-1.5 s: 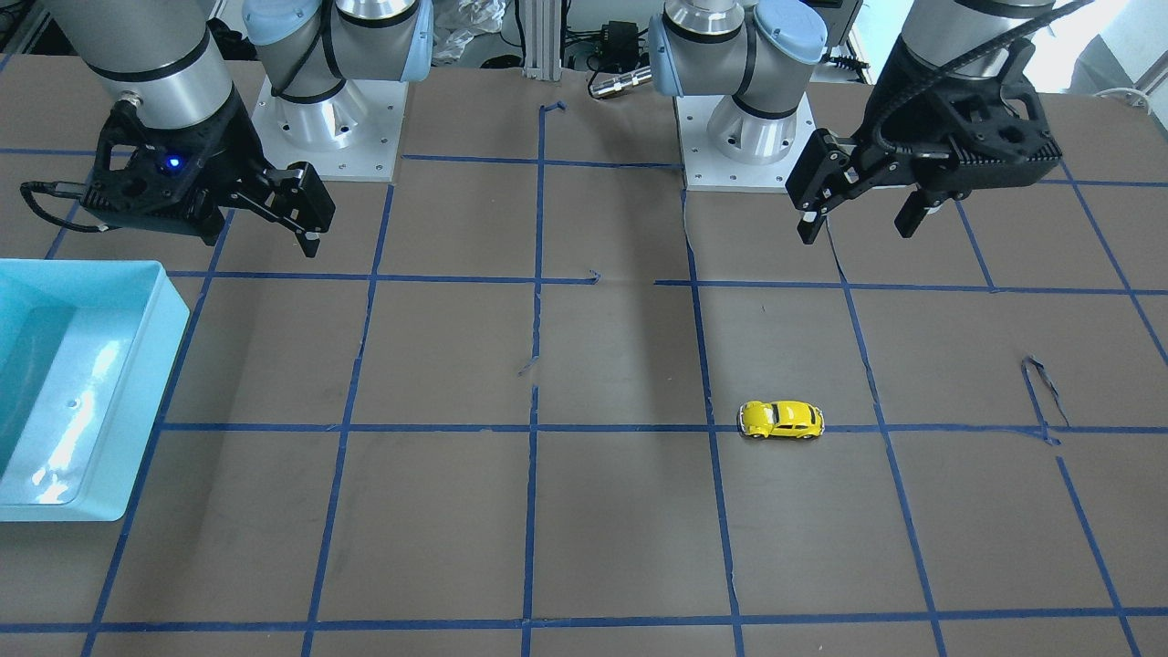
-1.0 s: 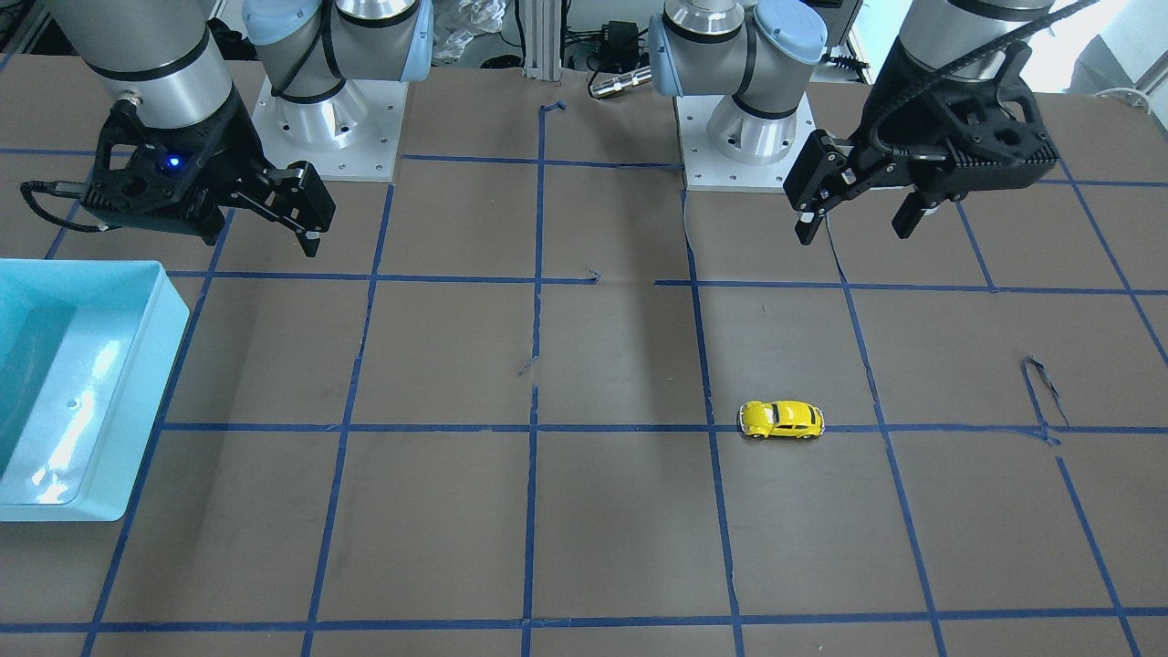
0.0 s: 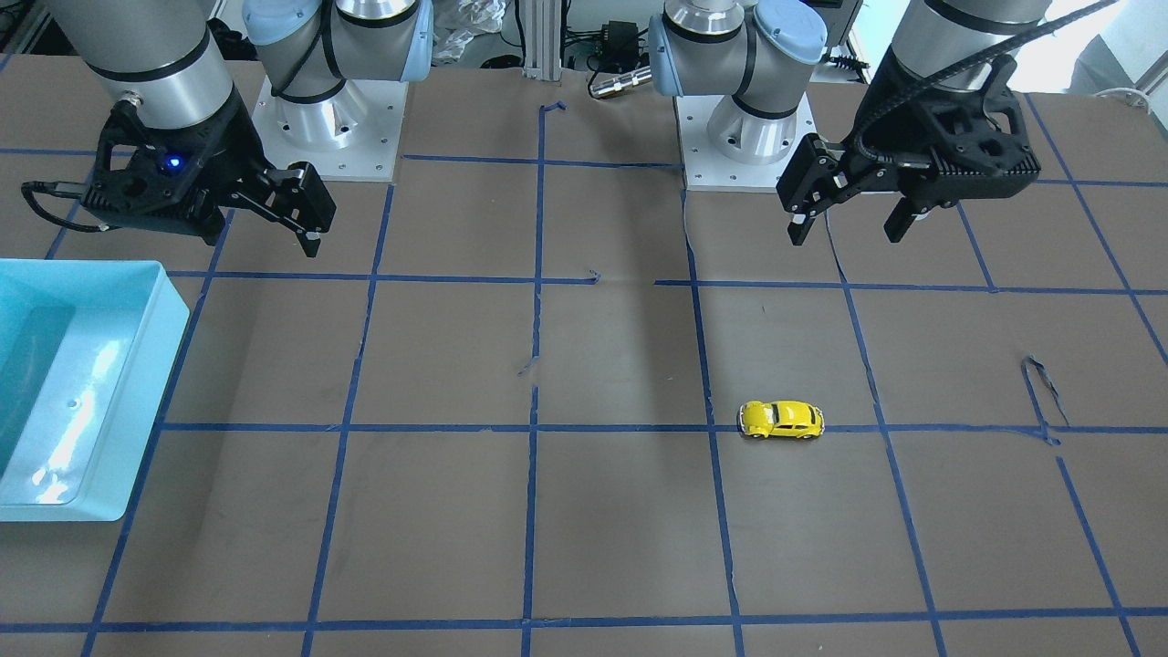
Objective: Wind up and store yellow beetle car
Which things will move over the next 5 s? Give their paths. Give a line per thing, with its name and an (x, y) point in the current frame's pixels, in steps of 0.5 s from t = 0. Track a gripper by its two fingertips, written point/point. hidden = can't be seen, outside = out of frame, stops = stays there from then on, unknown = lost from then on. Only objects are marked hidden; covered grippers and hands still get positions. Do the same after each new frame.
robot's left gripper: (884, 236)/(796, 239) (887, 237)/(798, 240) (886, 238)/(797, 240) (885, 240)/(797, 241) (878, 285)/(791, 269) (859, 368)/(789, 327) (852, 428)/(807, 368) (831, 447)/(808, 382) (804, 436)/(794, 373) (796, 433)/(785, 374) (796, 441)/(782, 383)

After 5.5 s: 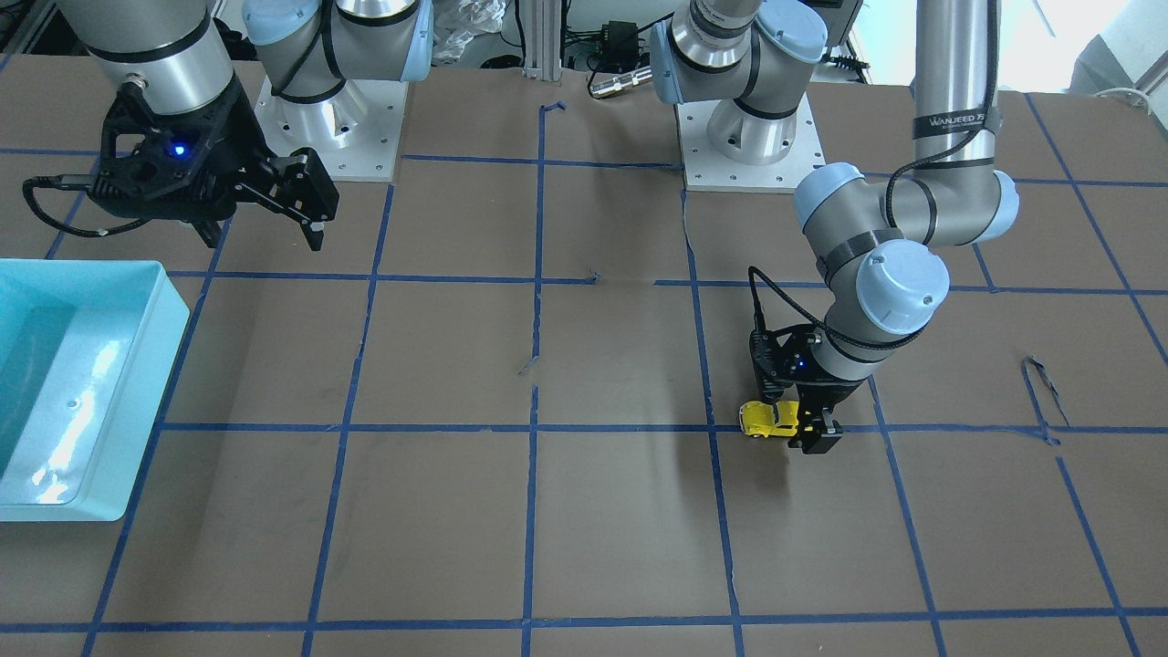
yellow beetle toy car: (781, 420) (783, 420) (784, 421) (797, 422) (823, 420) (853, 417) (884, 413) (846, 409) (691, 405) (537, 401) (408, 396)
robot's left gripper: (793, 443)/(780, 388) (789, 446)/(777, 393) (786, 441)/(777, 405) (794, 437)/(788, 409) (829, 435)/(822, 407) (868, 431)/(860, 403) (896, 427)/(888, 400) (907, 427)/(899, 399) (919, 439)/(901, 388) (916, 443)/(892, 386) (842, 431)/(812, 372)

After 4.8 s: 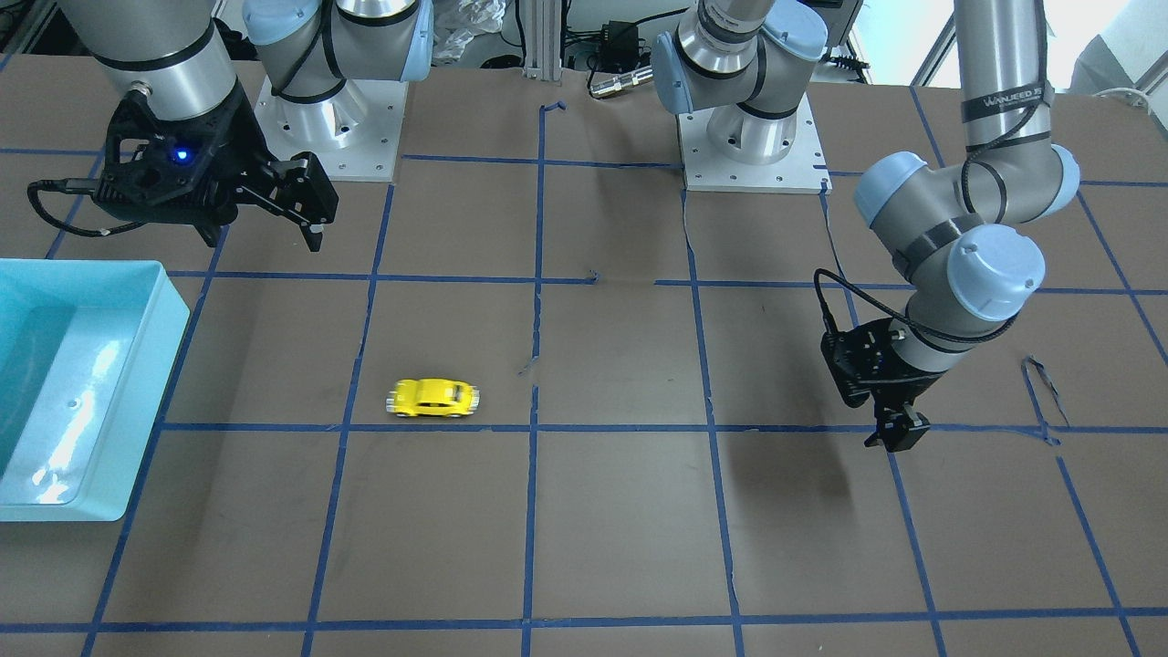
yellow beetle toy car: (433, 398) (357, 393) (282, 389) (224, 385) (224, 385) (224, 385) (224, 385) (224, 385) (203, 393) (178, 402) (149, 409)
robot's left gripper: (867, 440)/(840, 381) (800, 397)/(761, 336) (778, 338)/(711, 293) (796, 269)/(712, 252) (811, 235)/(727, 238) (831, 232)/(747, 239) (845, 228)/(762, 237) stops
robot's right gripper: (313, 243)/(221, 239) (314, 246)/(222, 242) (320, 286)/(230, 288) (308, 320)/(232, 364) (281, 333)/(236, 390) (248, 347)/(219, 406) (233, 350)/(212, 409) (237, 354)/(219, 410) (231, 373)/(221, 403) (245, 392)/(238, 424) (145, 390)/(133, 430)

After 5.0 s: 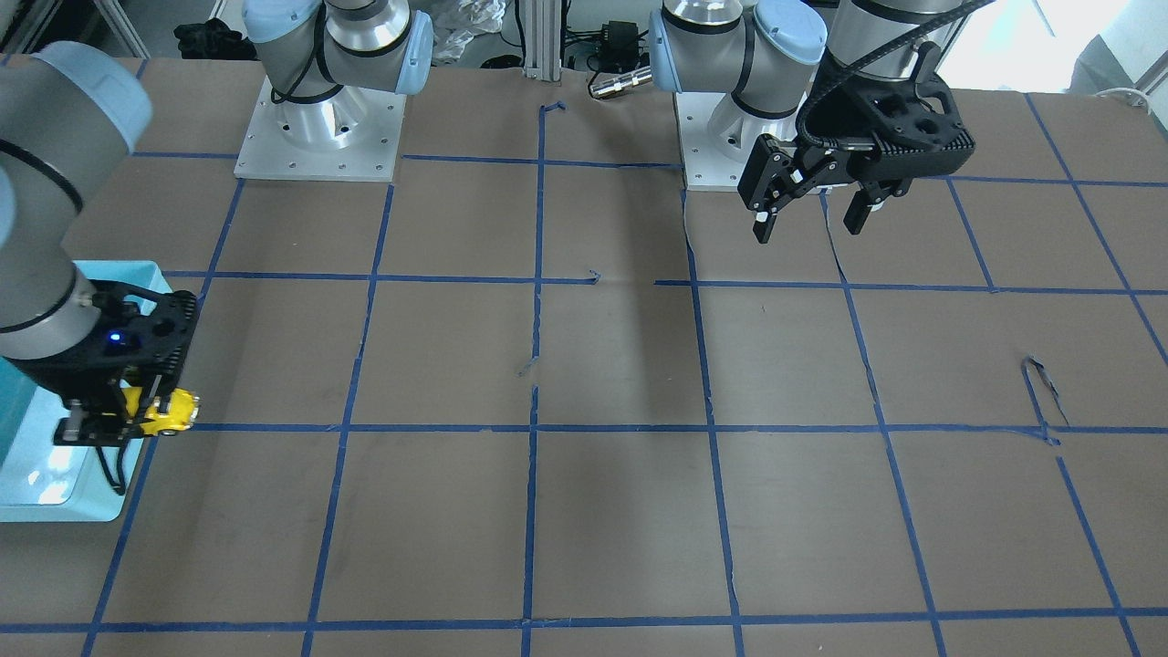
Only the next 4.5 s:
yellow beetle toy car: (153, 411) (73, 382) (31, 368) (64, 381) stops
robot's right gripper: (154, 392)/(142, 432) (26, 356)/(11, 394) (31, 350)/(16, 384) (61, 361)/(47, 395) (46, 348)/(7, 413) (21, 327)/outside (59, 313)/outside (186, 279)/(97, 261) (275, 259)/(185, 247) (291, 247)/(202, 238)

